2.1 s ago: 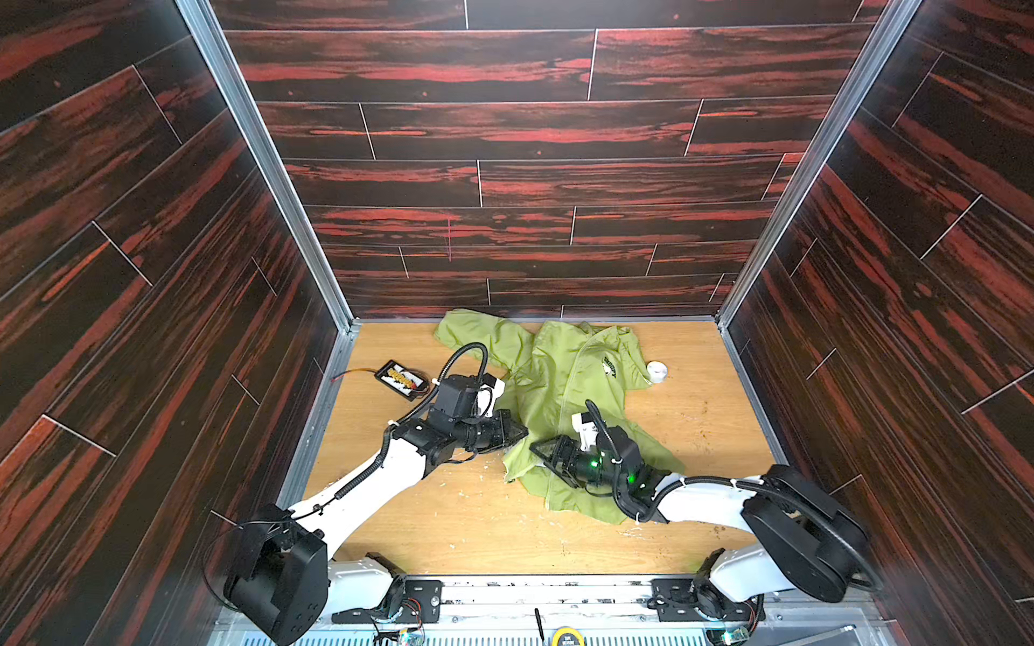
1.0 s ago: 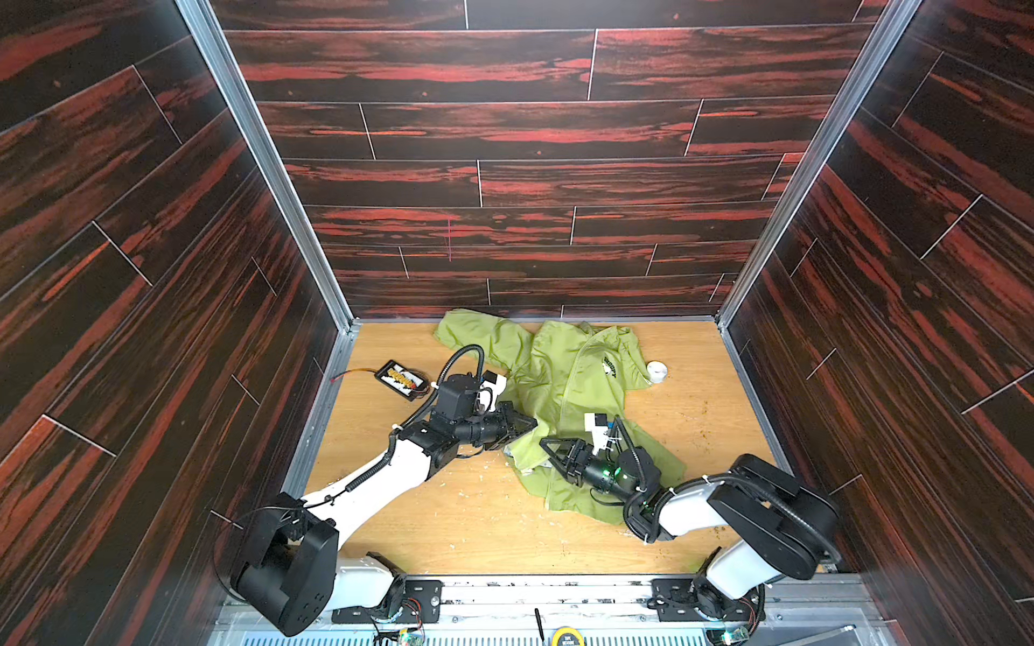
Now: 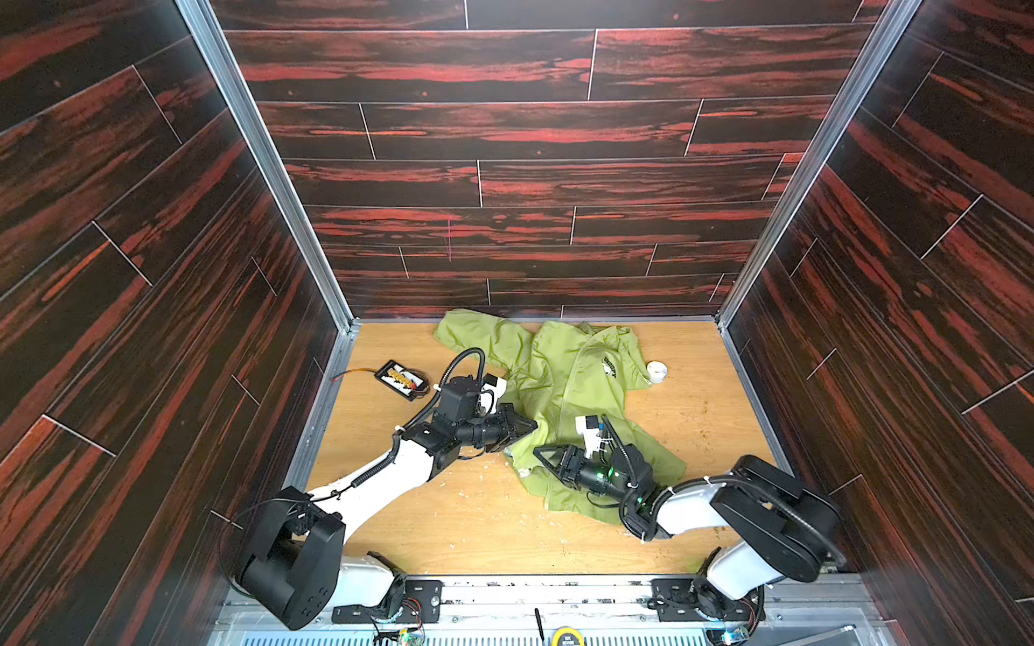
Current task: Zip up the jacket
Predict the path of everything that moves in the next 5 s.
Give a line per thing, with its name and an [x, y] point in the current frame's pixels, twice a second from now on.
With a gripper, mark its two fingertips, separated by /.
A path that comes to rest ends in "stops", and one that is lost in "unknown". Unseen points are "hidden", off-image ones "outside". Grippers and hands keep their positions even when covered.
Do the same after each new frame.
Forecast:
robot's left gripper: [536, 426]/[536, 425] [537, 425]/[537, 424] [531, 430]/[533, 428] [497, 461]/[515, 451] [499, 478]/[514, 468] [526, 450]/[537, 437] [538, 447]/[546, 427] [558, 426]/[561, 412] [572, 460]/[581, 454] [545, 436]/[553, 431] [496, 422]/[504, 415]
robot's right gripper: [534, 452]/[539, 458] [523, 452]/[527, 458] [537, 453]/[537, 453] [530, 438]/[530, 438] [532, 428]/[533, 428] [538, 420]/[538, 420] [541, 402]/[542, 403] [541, 394]/[541, 395] [541, 378]/[541, 379] [542, 382]/[542, 383] [549, 417]/[549, 418]

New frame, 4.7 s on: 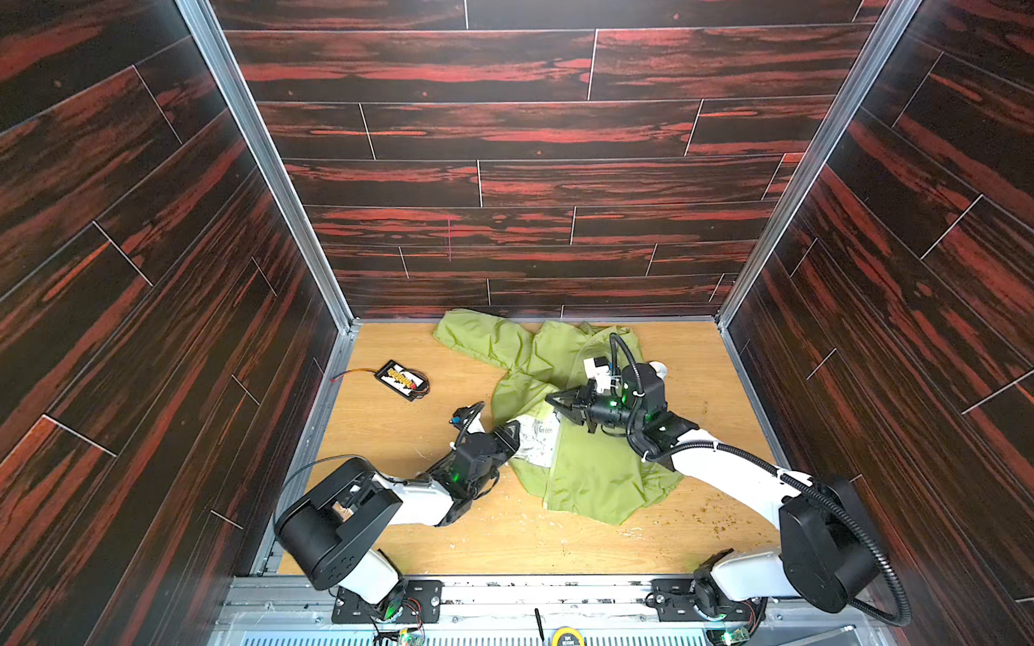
robot's left gripper: [512, 431]/[520, 424] [485, 425]/[492, 418] [472, 440]/[487, 422] [516, 465]/[528, 446] [528, 453]/[536, 440] [528, 446]/[535, 436] [521, 445]/[530, 432] [527, 442]/[532, 435] [531, 444]/[534, 439] stops
robot's right gripper: [546, 398]/[547, 399] [539, 430]/[539, 430] stops

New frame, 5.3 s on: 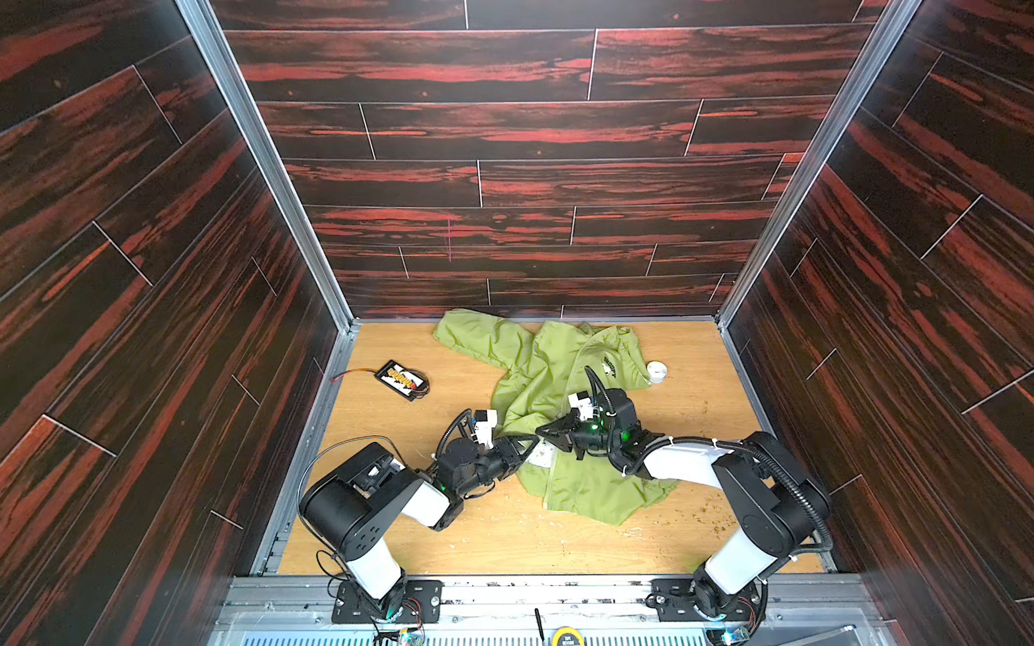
robot's left gripper: [535, 443]/[538, 439] [536, 445]/[539, 442] [539, 444]/[539, 443] [534, 439]/[534, 438] [523, 433]/[523, 433] [509, 441]/[510, 441] [497, 432]/[498, 432] [493, 440]/[494, 440] stops
robot's right gripper: [537, 431]/[537, 432] [538, 432]/[538, 433] [539, 432]/[539, 433] [559, 419]/[582, 438] [604, 421]/[636, 437] [611, 422]/[644, 439] [607, 427]/[634, 442] [569, 466]/[587, 476] [557, 509]/[574, 524] [557, 504]/[569, 523] [553, 495]/[560, 512]

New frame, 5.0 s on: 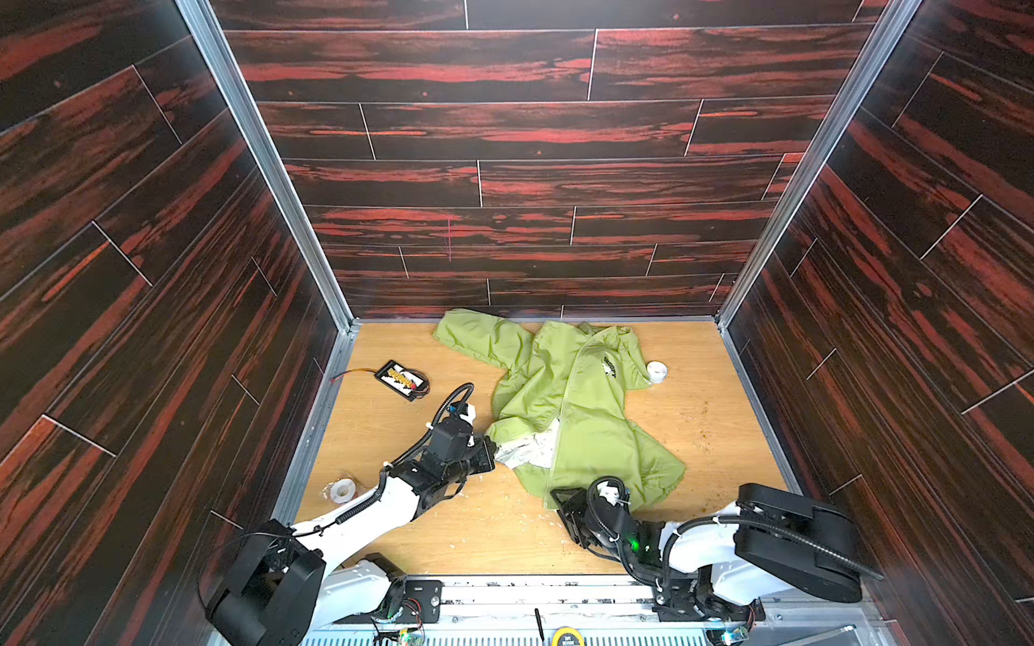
robot's right gripper: [553, 495]/[560, 512] [552, 496]/[558, 505] [550, 494]/[554, 501] [549, 496]/[552, 501] [551, 502]/[554, 506] [548, 499]/[551, 502] stops

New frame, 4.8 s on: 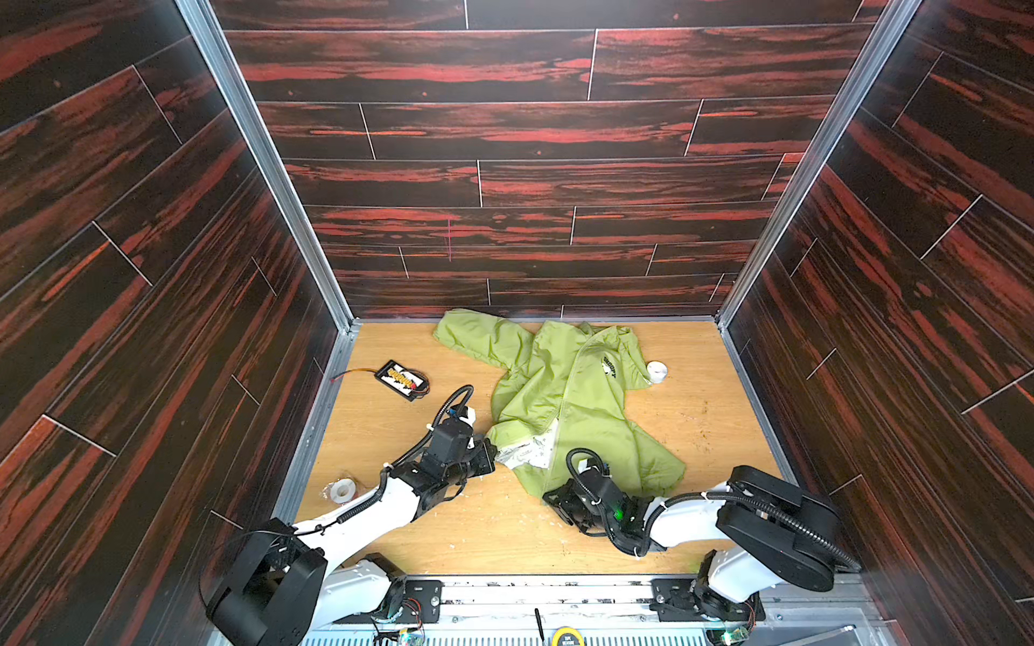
robot's left gripper: [495, 450]/[496, 450] [495, 450]/[496, 450] [492, 420]/[493, 420] [500, 401]/[501, 401] [523, 384]/[524, 384] [527, 368]/[527, 367] [525, 359]/[525, 359] [525, 359]/[525, 359] [528, 351]/[528, 351] [541, 327]/[541, 327] [540, 318]/[540, 318]
robot's right gripper: [544, 497]/[547, 500] [547, 498]/[548, 499] [565, 453]/[565, 453] [593, 415]/[593, 416] [556, 380]/[556, 380] [554, 360]/[554, 360] [549, 352]/[550, 352] [545, 347]/[546, 347] [559, 344]/[559, 344] [567, 336]/[567, 336] [571, 324]/[571, 324]

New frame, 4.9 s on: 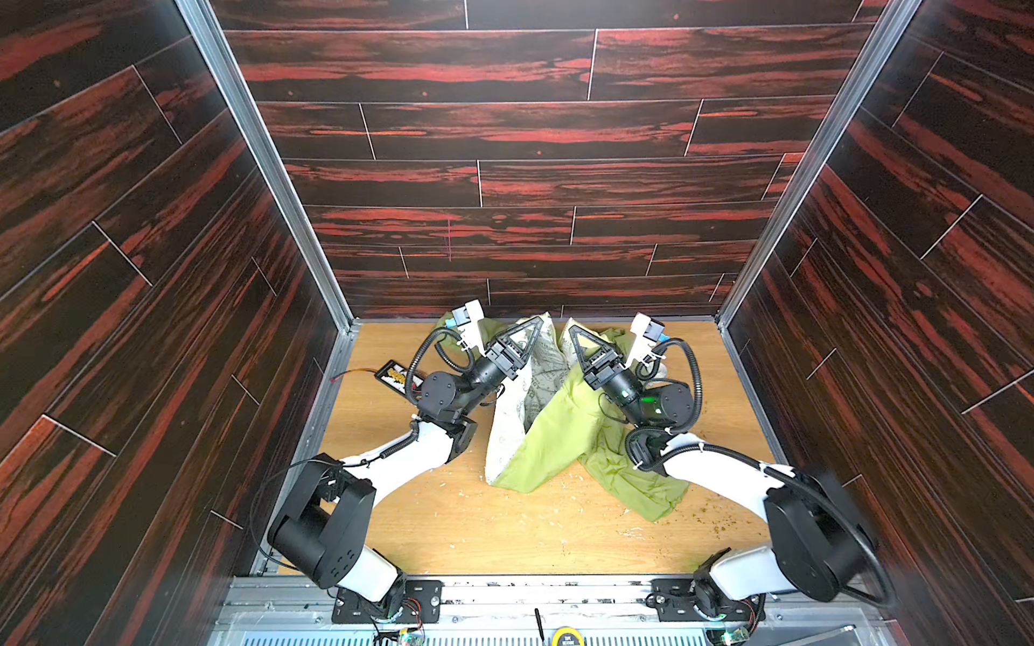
robot's left gripper: [541, 319]/[541, 320] [541, 314]/[541, 314] [543, 314]/[543, 314] [545, 314]/[545, 314] [545, 313]/[545, 313] [548, 309]/[548, 309] [552, 310]/[552, 310] [554, 316]/[554, 315] [545, 325]/[545, 325] [532, 349]/[532, 348] [516, 389]/[516, 388]
robot's right gripper: [572, 328]/[572, 327] [576, 305]/[576, 305] [567, 302]/[567, 302] [564, 304]/[564, 303] [562, 305]/[562, 304] [558, 309]/[558, 308] [564, 315]/[564, 315] [566, 322]/[566, 322] [556, 354]/[560, 352] [569, 401]/[578, 397] [578, 400]/[600, 403]

